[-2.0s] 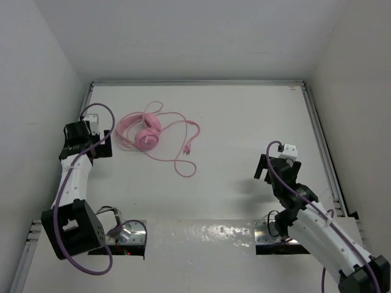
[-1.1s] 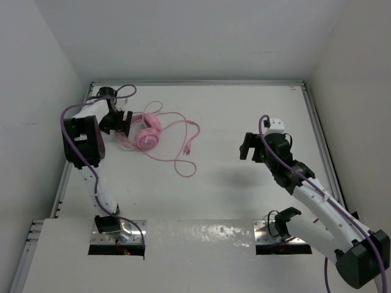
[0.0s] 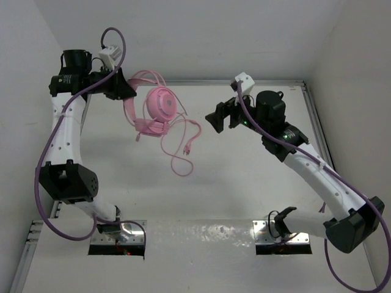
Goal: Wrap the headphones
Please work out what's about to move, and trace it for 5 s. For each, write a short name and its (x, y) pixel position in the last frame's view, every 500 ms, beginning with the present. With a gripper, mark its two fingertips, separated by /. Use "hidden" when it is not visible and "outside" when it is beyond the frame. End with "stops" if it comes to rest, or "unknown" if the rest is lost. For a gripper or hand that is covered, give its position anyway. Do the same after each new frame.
pink headphones: (152, 105) (150, 75) (141, 52) (134, 47) (127, 64) (142, 102) (154, 114) (158, 99) (155, 64) (135, 48) (127, 55)
pink headphone cable: (181, 143) (180, 140) (178, 140) (175, 138) (166, 136) (175, 128) (187, 117) (187, 115) (179, 124) (175, 132) (162, 138)
robot's left gripper: (134, 93)/(135, 93) (127, 74)/(128, 74) (117, 63)/(118, 62) (109, 52)/(110, 51) (99, 77)/(100, 76) (105, 95)/(107, 95) (133, 100)/(135, 101) (139, 90)/(140, 91) (130, 47)/(132, 47) (105, 50)/(107, 49) (105, 69)/(106, 68)
robot's right gripper: (207, 115)/(224, 103) (187, 110)/(203, 106) (155, 129)/(171, 124) (167, 138)/(167, 138) (130, 189)/(130, 189) (137, 114)/(137, 114) (204, 67)/(205, 66) (205, 84)/(216, 81) (175, 111)/(190, 106) (179, 129)/(179, 128) (131, 166)/(131, 166)

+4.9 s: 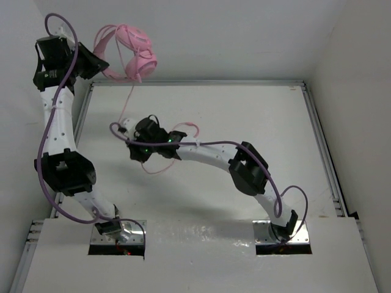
pink headphones: (128, 53) (122, 64) (151, 106) (168, 121) (166, 122) (164, 107) (163, 102) (163, 102) (163, 102) (168, 101) (173, 78)
pink headphone cable: (162, 138) (160, 137) (170, 137) (182, 135) (187, 138) (182, 135) (182, 133) (183, 132) (190, 121) (194, 115) (191, 120)
robot's left gripper: (106, 64)/(107, 64) (98, 73)/(99, 72) (129, 99)/(130, 100) (153, 106)/(154, 107) (152, 103)/(153, 104) (144, 79)/(146, 80) (140, 81)/(141, 81) (143, 81)/(144, 81) (141, 81)/(143, 82) (145, 82)/(147, 83) (147, 54)/(148, 54)
robot's right gripper: (132, 157)/(132, 157) (141, 165)/(142, 164) (161, 105)/(161, 104) (204, 91)/(204, 90) (187, 99)/(201, 88) (184, 112)/(184, 112) (208, 98)/(208, 98) (187, 103)/(201, 97) (210, 89)/(210, 89) (226, 69)/(227, 69) (181, 103)/(193, 104)

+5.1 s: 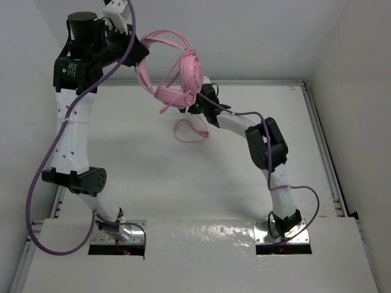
pink headphones: (173, 72) (164, 59) (131, 53) (135, 67) (140, 76) (149, 98) (142, 90) (138, 77) (136, 74) (137, 74) (145, 80)
pink headphone cable: (190, 121) (186, 121) (150, 143) (139, 147) (146, 146) (173, 144) (181, 141) (182, 140) (177, 143) (166, 158) (165, 155)
robot's left gripper: (146, 50)/(148, 50) (135, 44)/(136, 44) (104, 55)/(105, 54) (112, 78)/(113, 78) (119, 78)/(120, 78) (128, 96)/(129, 96) (122, 89)/(123, 88) (115, 76)/(116, 76) (109, 76)/(110, 76) (115, 77)/(116, 76) (123, 85)/(124, 85)
robot's right gripper: (179, 106)/(192, 106) (196, 119)/(196, 119) (153, 159)/(154, 159) (131, 157)/(131, 156) (116, 150)/(116, 150) (168, 85)/(168, 85) (179, 114)/(180, 114) (188, 137)/(188, 136) (152, 137)/(152, 137) (155, 161)/(155, 161) (128, 138)/(128, 138)

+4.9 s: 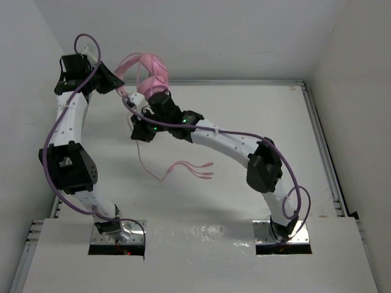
pink headphones: (145, 78) (147, 105) (150, 113) (145, 110) (144, 104) (148, 92) (152, 88) (152, 71) (152, 61) (151, 58) (151, 57)
pink headphone cable: (165, 154) (162, 156) (157, 146) (160, 141) (150, 153) (159, 162) (172, 161) (173, 159) stops
robot's left gripper: (123, 83)/(124, 83) (128, 102)/(129, 102) (127, 107)/(128, 107) (119, 102)/(120, 102) (119, 95)/(120, 95) (123, 89)/(124, 89) (129, 87)/(130, 87) (129, 70)/(130, 70) (129, 61)/(130, 60) (129, 58)/(130, 57) (129, 58)/(130, 57)
robot's right gripper: (132, 137)/(132, 137) (117, 131)/(117, 130) (149, 93)/(150, 93) (164, 104)/(164, 104) (129, 135)/(129, 135) (144, 161)/(151, 153) (182, 117)/(189, 114) (179, 113)/(191, 112) (174, 120)/(182, 119) (174, 124)/(185, 121) (173, 128)/(182, 124)

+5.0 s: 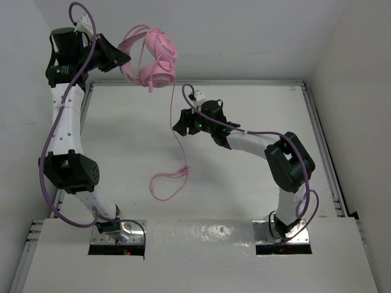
pink headphones: (151, 57) (151, 57) (152, 62) (150, 66) (162, 95) (161, 115) (167, 116) (177, 116) (179, 110) (182, 93) (185, 88)
pink headphone cable: (172, 157) (172, 157) (170, 159) (164, 161) (163, 167) (169, 163) (178, 157) (192, 155) (195, 145) (195, 134) (194, 129)
robot's left gripper: (129, 58)/(130, 57) (129, 58)/(130, 57) (137, 69)/(138, 68) (136, 77)/(137, 76) (141, 89)/(142, 89) (139, 103)/(140, 104) (144, 100)/(145, 101) (156, 100)/(157, 101) (163, 96)/(165, 97) (163, 72)/(165, 73) (165, 68)/(166, 68)
robot's right gripper: (173, 128)/(182, 124) (169, 128)/(181, 121) (164, 134)/(164, 134) (134, 142)/(135, 142) (123, 148)/(123, 148) (149, 119)/(149, 119) (182, 114)/(183, 114) (197, 101)/(198, 101) (197, 104)/(209, 99) (190, 119)/(203, 116) (198, 132)/(208, 132)

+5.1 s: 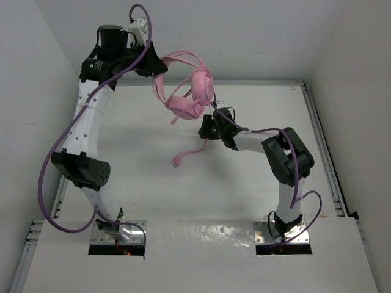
pink headphones: (186, 87) (180, 79) (174, 74) (173, 73) (168, 70) (157, 64) (155, 68) (154, 95) (156, 105) (169, 115) (176, 120)
pink headphone cable: (194, 128) (193, 124) (192, 122) (185, 120) (177, 121) (159, 127) (148, 123) (143, 134) (164, 142) (183, 124) (189, 115)
robot's left gripper: (165, 68)/(166, 68) (157, 62)/(158, 62) (150, 60)/(151, 60) (150, 59)/(151, 59) (150, 58)/(152, 58) (142, 56)/(143, 56) (136, 69)/(137, 68) (130, 88)/(131, 88) (132, 92)/(133, 92) (147, 99)/(148, 99) (160, 100)/(161, 101)
robot's right gripper: (199, 132)/(207, 133) (201, 138)/(206, 138) (200, 136)/(207, 136) (191, 128)/(200, 128) (184, 125)/(188, 126) (169, 140)/(170, 139) (141, 142)/(143, 141) (142, 152)/(143, 152) (173, 157)/(175, 156) (204, 117)/(205, 116) (205, 98)/(206, 97)

